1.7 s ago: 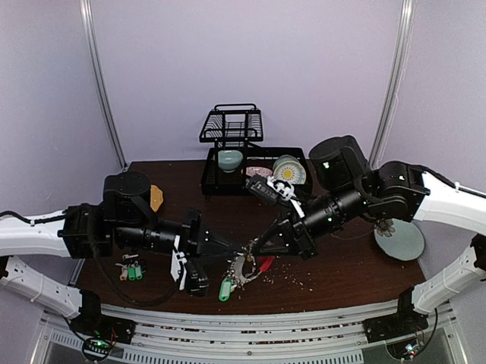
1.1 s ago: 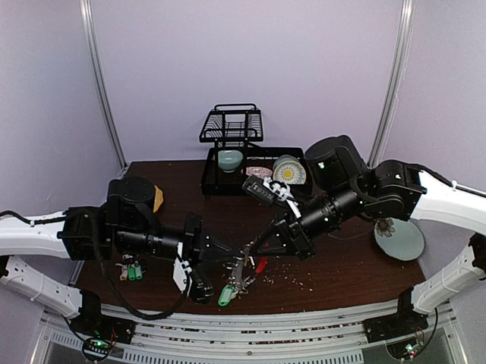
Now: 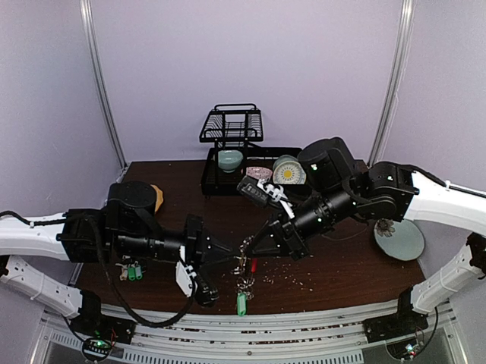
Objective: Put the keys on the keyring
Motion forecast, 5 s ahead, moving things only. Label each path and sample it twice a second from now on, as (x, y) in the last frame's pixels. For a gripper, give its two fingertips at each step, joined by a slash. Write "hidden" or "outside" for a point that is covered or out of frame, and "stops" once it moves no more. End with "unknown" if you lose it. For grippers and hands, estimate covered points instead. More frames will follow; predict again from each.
large keyring with red handle and tagged keys: (245, 271) (245, 269) (247, 251) (246, 230) (244, 221) (239, 215) (235, 216) (235, 222) (232, 224) (233, 223) (238, 218)
left gripper: (238, 253)/(238, 256) (239, 249)/(239, 253) (242, 236)/(243, 240) (241, 217)/(242, 220) (234, 205)/(236, 209) (226, 198)/(228, 201) (222, 195)/(224, 199) (223, 198)/(224, 201) (222, 198)/(223, 202) (223, 197)/(224, 201) (219, 192)/(224, 206)
right gripper: (245, 250)/(245, 254) (242, 248)/(244, 252) (242, 233)/(244, 237) (237, 211)/(238, 215) (232, 200)/(233, 203) (242, 189)/(242, 195) (244, 182)/(244, 194) (234, 184)/(232, 199) (229, 189)/(228, 197) (228, 193)/(228, 196) (232, 189)/(233, 193)

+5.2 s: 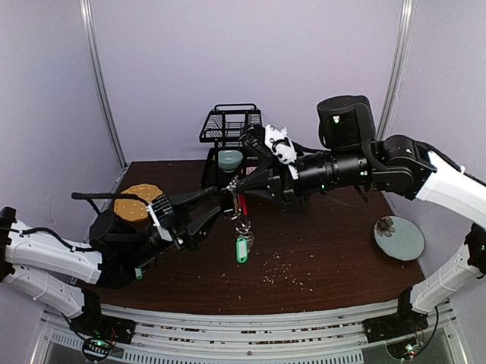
large keyring with red handle and tagged keys: (240, 215) (234, 216) (223, 224) (223, 222) (226, 220) (231, 220) (223, 211) (218, 208) (220, 214) (218, 214) (216, 223)
left gripper: (216, 189)/(223, 209) (207, 184)/(217, 206) (219, 186)/(226, 200) (216, 191)/(220, 199) (215, 192)/(217, 199) (214, 192)/(216, 200) (204, 186)/(209, 198) (202, 183)/(207, 195) (213, 185)/(213, 190) (212, 192)/(212, 195) (212, 202)/(212, 205)
right gripper: (235, 187)/(235, 190) (232, 186)/(232, 190) (226, 193)/(226, 197) (220, 187)/(221, 191) (215, 182)/(216, 186) (211, 178)/(212, 182) (213, 177)/(214, 182) (215, 177)/(216, 182) (215, 177)/(216, 182) (233, 174)/(231, 186) (221, 179)/(219, 192)

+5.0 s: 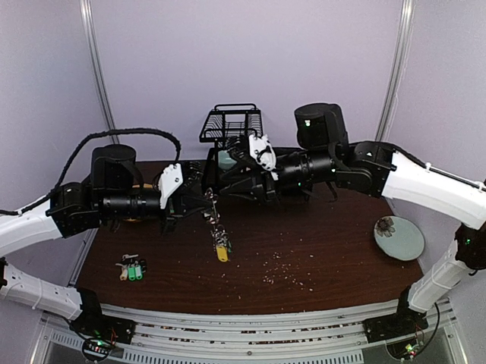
left gripper: (212, 202)/(212, 205) (212, 203)/(212, 206) (211, 205)/(211, 208) (208, 205)/(208, 215) (205, 196)/(205, 206) (208, 195)/(208, 205) (208, 193)/(208, 205) (207, 189)/(209, 201) (205, 184)/(209, 197) (206, 170)/(207, 178) (210, 181)/(210, 185)
right gripper: (220, 179)/(219, 193) (210, 192)/(210, 205) (208, 195)/(209, 205) (209, 196)/(210, 200) (204, 182)/(205, 187) (205, 174)/(206, 178) (207, 177)/(208, 181) stops

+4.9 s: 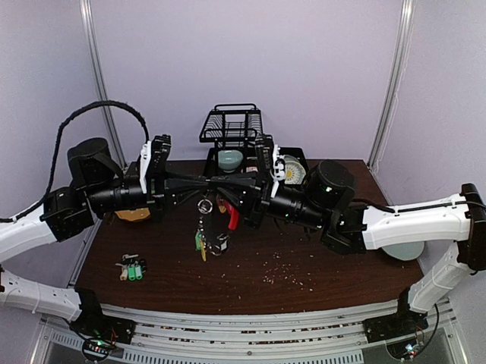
large keyring with red handle and tagged keys: (215, 221) (215, 220) (216, 221) (217, 230) (213, 224) (211, 224) (210, 225) (214, 227) (217, 219) (205, 203) (213, 197)
left gripper: (210, 180)/(210, 185) (211, 183)/(211, 187) (211, 190)/(211, 194) (211, 201)/(211, 204) (208, 201)/(208, 204) (206, 201)/(206, 204) (201, 199)/(201, 205) (199, 196)/(199, 203) (202, 194)/(202, 204) (200, 192)/(202, 208) (207, 190)/(209, 210)
right gripper: (208, 180)/(209, 184) (208, 180)/(209, 184) (215, 172)/(213, 180) (222, 166)/(218, 180) (211, 185)/(210, 196) (206, 195)/(207, 203) (204, 197)/(205, 202) (202, 192)/(202, 196) (200, 180)/(200, 185) (199, 172)/(200, 176) (198, 173)/(199, 178)

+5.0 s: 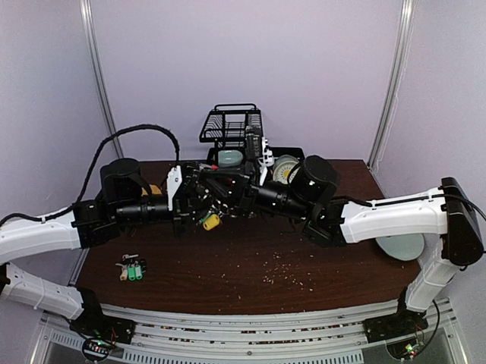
large keyring with red handle and tagged keys: (215, 197) (208, 200) (207, 214) (207, 215) (213, 212) (213, 213) (210, 221) (208, 220) (204, 224) (198, 225) (209, 213)
left gripper: (208, 190)/(210, 210) (179, 188)/(187, 221) (205, 185)/(206, 195) (206, 187)/(207, 196) (200, 181)/(200, 190) (205, 185)/(205, 190) (207, 188)/(207, 192) (203, 194)/(203, 197) (200, 198)/(200, 202) (195, 195)/(197, 205) (194, 199)/(197, 207)
right gripper: (198, 174)/(199, 178) (209, 176)/(210, 180) (207, 181)/(207, 185) (207, 182)/(207, 186) (206, 185)/(207, 189) (206, 187)/(207, 190) (207, 187)/(208, 191) (208, 180)/(206, 189) (202, 190)/(201, 198) (199, 195)/(200, 200) (202, 185)/(202, 189)

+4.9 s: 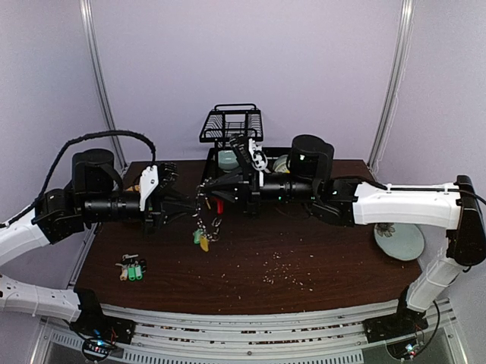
large keyring with red handle and tagged keys: (208, 214) (212, 211) (218, 206) (256, 230) (276, 253) stops
key with green tag: (138, 270) (138, 270) (138, 270) (138, 270) (138, 270) (138, 270) (138, 270) (138, 270) (137, 270) (146, 270) (166, 268)
left gripper: (194, 200)/(196, 208) (197, 195)/(200, 203) (189, 186)/(197, 202) (184, 180)/(197, 200) (185, 186)/(198, 202) (186, 204)/(193, 207) (160, 238)/(167, 236) (144, 267)/(154, 264) (138, 271)/(148, 270) (148, 273)/(156, 273) (176, 272)/(181, 271)
right gripper: (202, 186)/(203, 190) (200, 181)/(201, 185) (213, 175)/(213, 179) (254, 202)/(255, 206) (271, 221)/(275, 226) (251, 213)/(263, 220) (261, 220)/(273, 230) (268, 225)/(279, 236) (267, 228)/(279, 240) stops

